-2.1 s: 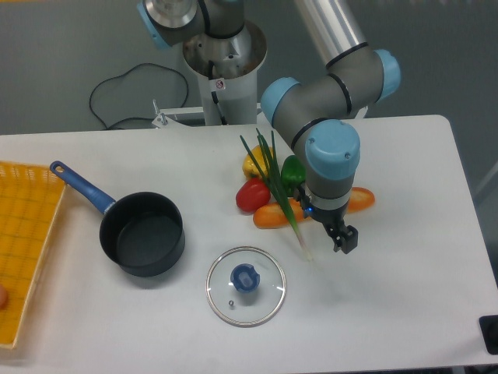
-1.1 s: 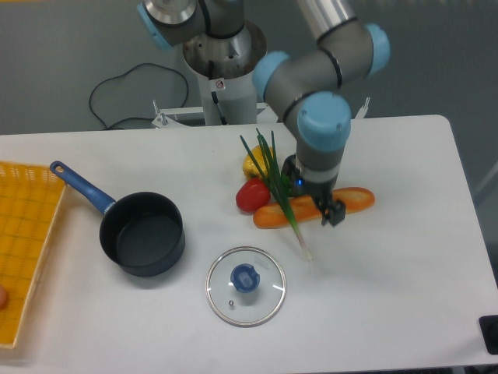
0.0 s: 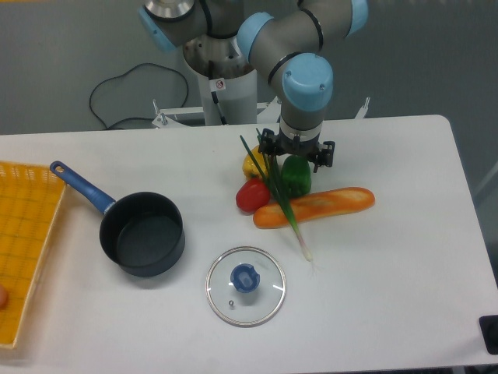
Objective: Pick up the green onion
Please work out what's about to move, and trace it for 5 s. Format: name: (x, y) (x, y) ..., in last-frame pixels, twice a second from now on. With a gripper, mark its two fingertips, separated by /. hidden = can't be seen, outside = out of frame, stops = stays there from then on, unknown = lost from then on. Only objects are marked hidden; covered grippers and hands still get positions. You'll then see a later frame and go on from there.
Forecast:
gripper: (313, 169)/(274, 162) (301, 174)/(263, 166) (293, 171)/(256, 163) (286, 160)/(249, 152) (281, 162)/(244, 152) (278, 160)/(243, 148) (275, 159)/(241, 147) (275, 160)/(241, 148) (275, 161)/(240, 151) stops

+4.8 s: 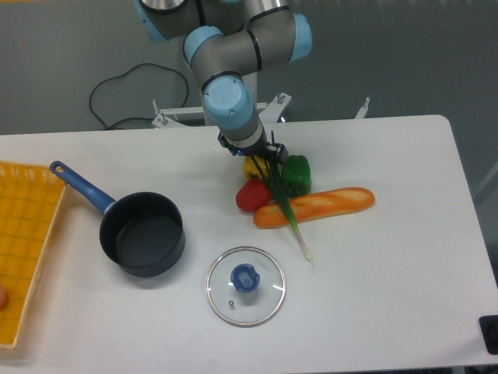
green onion: (279, 191) (279, 191) (279, 191) (279, 191) (279, 192) (277, 192) (274, 194) (271, 195) stops
red bell pepper: (253, 196) (253, 196) (253, 196) (253, 196) (253, 196) (249, 195) (245, 195) (240, 195) stops
gripper: (276, 162)/(243, 152) (276, 163)/(244, 153) (274, 164)/(244, 154) (272, 164)/(248, 157) (270, 164)/(250, 158) (269, 164)/(250, 158) (264, 162)/(256, 159) (263, 161)/(259, 160) (268, 162)/(264, 161) (277, 155)/(273, 154) (287, 150)/(283, 148)

